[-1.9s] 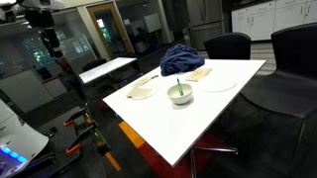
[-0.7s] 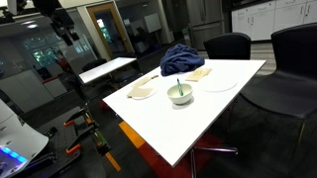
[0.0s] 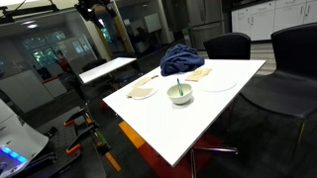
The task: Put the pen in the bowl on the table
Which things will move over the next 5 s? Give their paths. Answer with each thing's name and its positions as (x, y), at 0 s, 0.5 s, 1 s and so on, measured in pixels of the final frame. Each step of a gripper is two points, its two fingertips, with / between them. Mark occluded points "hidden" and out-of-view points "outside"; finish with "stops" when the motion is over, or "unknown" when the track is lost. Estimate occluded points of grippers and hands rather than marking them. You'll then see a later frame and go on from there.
gripper: (114, 17)/(102, 27) (141, 27)/(126, 38) (156, 40)/(139, 49) (168, 57)/(149, 64) (172, 70)/(153, 75) (171, 72)/(153, 76) (175, 77)/(156, 81) (178, 80)/(161, 83) (184, 83)/(169, 85) (186, 85)/(173, 88) (186, 90)/(173, 92)

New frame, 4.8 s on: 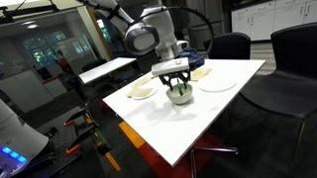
green pen: (180, 88) (179, 88) (179, 88) (173, 80) (167, 72) (162, 65) (158, 75) (155, 84) (157, 90) (160, 96) (159, 96)
gripper: (186, 88)/(173, 90) (184, 93)/(177, 94) (183, 94)/(181, 95) (183, 86)/(181, 87) (177, 74)/(175, 75) (163, 69)/(161, 69) (156, 78)/(154, 78) (155, 88)/(154, 88) (157, 93)/(155, 93) (161, 92)/(153, 92) (165, 85)/(154, 85)

